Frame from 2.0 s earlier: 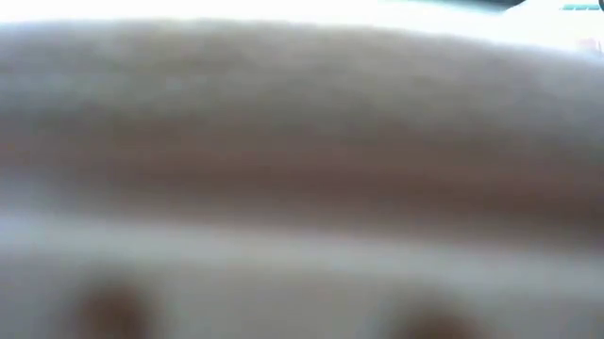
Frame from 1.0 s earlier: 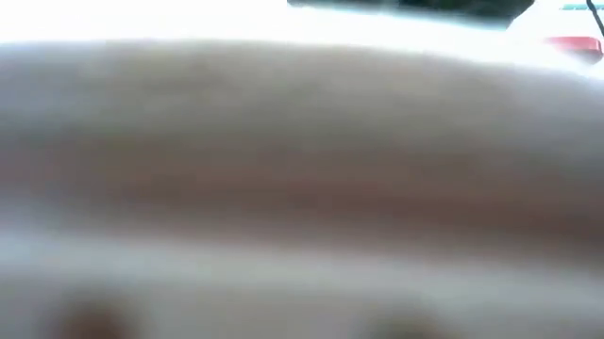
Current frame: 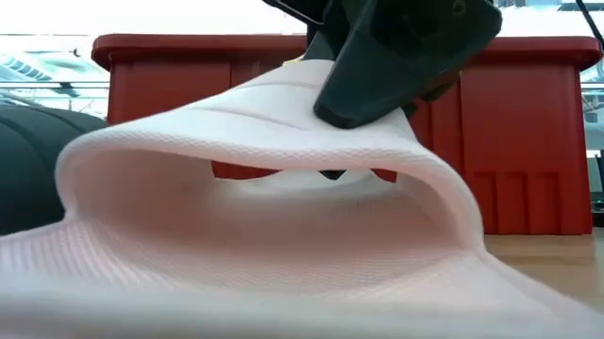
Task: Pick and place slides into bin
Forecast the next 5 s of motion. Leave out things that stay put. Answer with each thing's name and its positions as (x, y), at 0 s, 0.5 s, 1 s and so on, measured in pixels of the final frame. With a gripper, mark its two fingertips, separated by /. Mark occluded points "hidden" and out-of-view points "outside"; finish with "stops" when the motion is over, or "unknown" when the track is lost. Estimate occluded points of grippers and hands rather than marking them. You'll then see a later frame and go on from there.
pink slide sandal: (293, 235) (293, 235) (288, 231) (274, 9) hidden hidden (357, 45) hidden hidden hidden hidden
right gripper: (338, 122)/(332, 179) (343, 131)/(334, 178) (345, 123)/(328, 175) outside outside outside (357, 21)/(387, 32) (374, 49)/(389, 57) (382, 85)/(396, 90) (396, 118)/(411, 122) (411, 132)/(425, 137)

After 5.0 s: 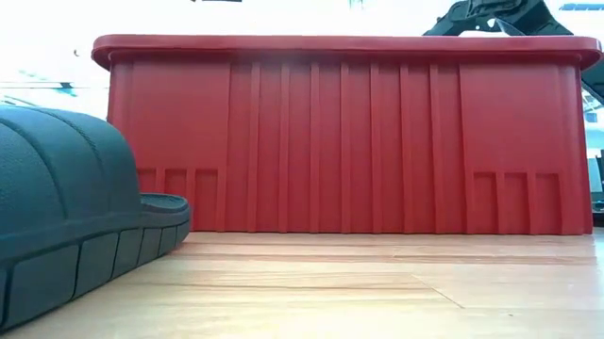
right gripper: (411, 132)/(425, 137) (411, 134)/(429, 137) (390, 124)/(426, 129) (366, 101)/(408, 106) (354, 72)/(395, 77) (344, 53)/(379, 57) (346, 27)/(364, 24) outside outside outside outside

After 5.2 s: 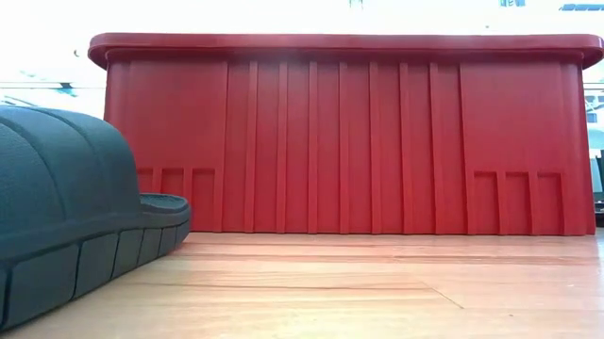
black slide sandal: (66, 215) (66, 215) (66, 215) (72, 216) (79, 217) (83, 196) (137, 53) (175, 5) hidden hidden (269, 24)
left gripper: outside (119, 25)/(80, 0) (46, 114)/(16, 79) (28, 137)/(2, 96) (28, 137)/(5, 92) (33, 105)/(8, 57) outside outside outside outside (253, 30)/(243, 15)

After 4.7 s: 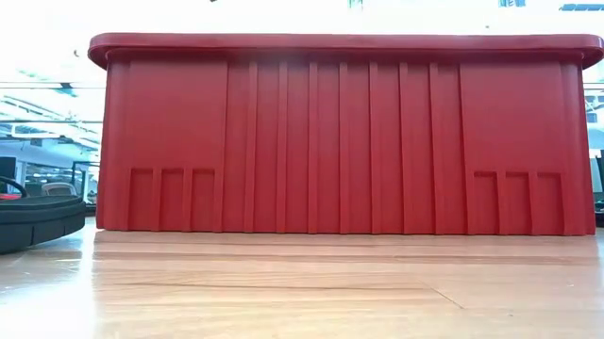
black slide sandal: hidden (269, 24) (251, 55) hidden hidden hidden hidden hidden hidden hidden hidden
left gripper: outside (253, 30)/(243, 15) (264, 61)/(253, 52) (261, 97)/(248, 87) (262, 120)/(245, 110) (267, 125)/(245, 116) (274, 127)/(241, 118) (278, 119)/(237, 114) (297, 76)/(255, 79) (296, 49)/(262, 52) outside
right gripper: outside outside (372, 10)/(415, 17) (372, 21)/(413, 26) (373, 28)/(412, 31) (372, 29)/(412, 33) (372, 30)/(412, 34) (371, 31)/(412, 35) (367, 33)/(407, 37) (365, 33)/(404, 38) (384, 15)/(406, 18)

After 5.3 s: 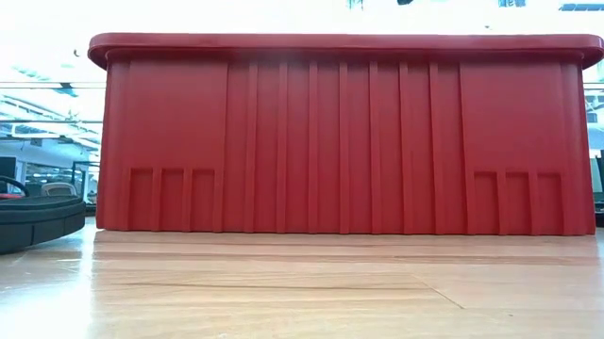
black slide sandal: (24, 222) (24, 222) (24, 222) (24, 222) (20, 215) (9, 179) (17, 130) hidden hidden hidden hidden
left gripper: outside outside outside (19, 100)/(0, 102) outside outside outside outside outside (235, 4)/(228, 3) (245, 20)/(236, 18)

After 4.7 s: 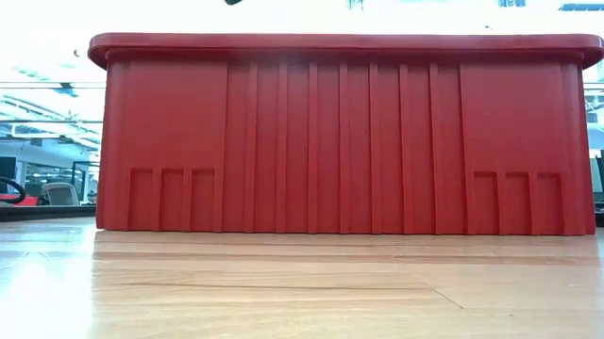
left gripper: (235, 4)/(228, 3) (251, 31)/(241, 28) (258, 61)/(245, 58) (263, 93)/(249, 91) (264, 118)/(251, 115) (264, 130)/(251, 127) (264, 141)/(249, 139) (271, 141)/(249, 139) (277, 140)/(250, 138) (283, 139)/(250, 137) (287, 137)/(249, 136)
right gripper: outside outside (377, 15)/(421, 21) (375, 20)/(417, 27) (367, 32)/(406, 38) stops

